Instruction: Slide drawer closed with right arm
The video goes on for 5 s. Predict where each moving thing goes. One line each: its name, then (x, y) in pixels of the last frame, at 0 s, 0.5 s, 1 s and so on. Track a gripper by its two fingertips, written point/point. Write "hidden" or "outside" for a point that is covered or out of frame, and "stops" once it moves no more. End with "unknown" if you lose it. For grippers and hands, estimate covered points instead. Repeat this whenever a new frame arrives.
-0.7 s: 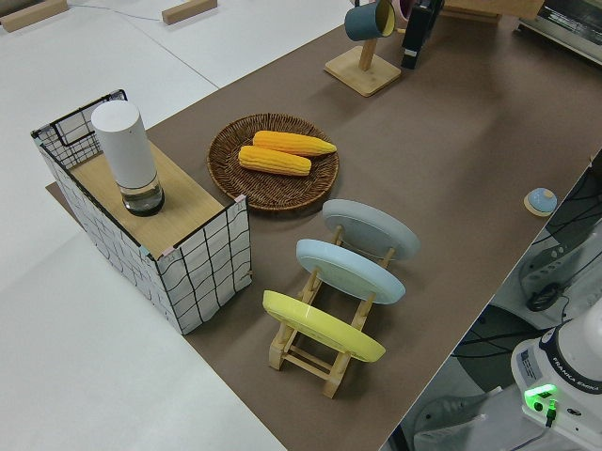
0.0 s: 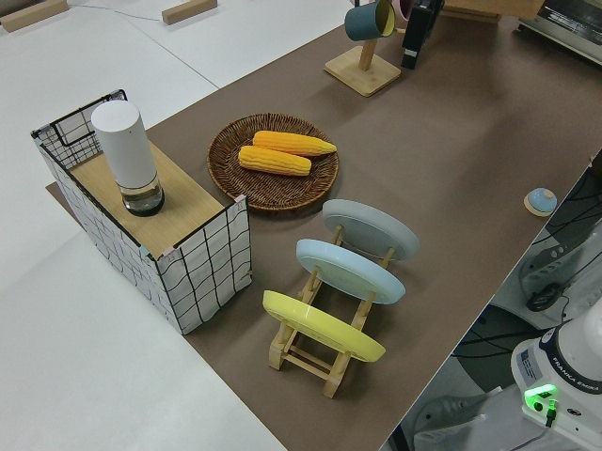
right gripper: outside outside outside outside outside outside outside (529, 8)/(533, 10) (522, 9)/(526, 11) (508, 11)/(513, 13) (495, 13)/(500, 14)

